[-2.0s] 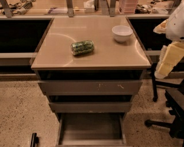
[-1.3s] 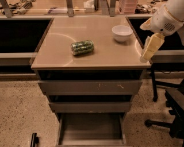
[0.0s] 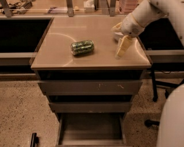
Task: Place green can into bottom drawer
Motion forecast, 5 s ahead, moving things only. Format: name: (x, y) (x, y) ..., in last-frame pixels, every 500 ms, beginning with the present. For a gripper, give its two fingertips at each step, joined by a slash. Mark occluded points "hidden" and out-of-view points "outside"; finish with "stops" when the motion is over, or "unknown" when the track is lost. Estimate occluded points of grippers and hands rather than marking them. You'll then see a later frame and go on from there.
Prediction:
green can: (83, 48) (83, 48) (83, 48) (83, 48) (83, 48) (83, 48) (83, 48) (82, 48) (82, 50) (81, 52) (80, 55)
robot gripper: (117, 58)/(112, 30) (104, 56)/(97, 29) (94, 55)/(85, 30) (88, 57)/(78, 33) (84, 57)/(77, 38) (81, 55)/(77, 42) (80, 55)/(77, 43) (80, 55)/(77, 43) (80, 57)/(76, 44) (79, 60)/(74, 46) (78, 63)/(73, 47)

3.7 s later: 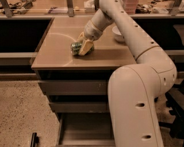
green can: (82, 48) (81, 51) (81, 53) (80, 56) (82, 59) (83, 64) (92, 72) (92, 75) (93, 87) (97, 111) (99, 126)
robot gripper: (80, 55)/(76, 43) (79, 58)/(75, 45) (79, 61)/(74, 46) (78, 64)/(73, 48) (79, 69)/(74, 51) (78, 75)/(75, 54) (85, 83)/(84, 62) (85, 85)/(85, 64) (87, 97)/(88, 76) (92, 120)/(94, 100) (94, 135)/(97, 116)

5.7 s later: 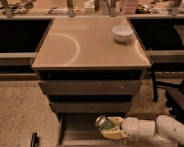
green can: (108, 127) (111, 128) (111, 127) (110, 123) (110, 118) (107, 125) (105, 131) (104, 135) (103, 138) stops
robot gripper: (102, 134)/(106, 118) (105, 133)/(109, 120) (105, 132)/(109, 119) (104, 127)/(109, 114) (104, 123)/(108, 111) (102, 129)/(106, 118) (99, 135)/(104, 125) (99, 138)/(103, 129) (98, 140)/(102, 131) stops

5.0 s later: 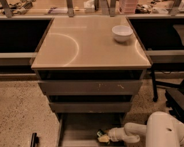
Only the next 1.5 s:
robot gripper: (98, 140)/(103, 131) (98, 140)/(103, 131) (99, 142)/(106, 129) (99, 144)/(109, 128)

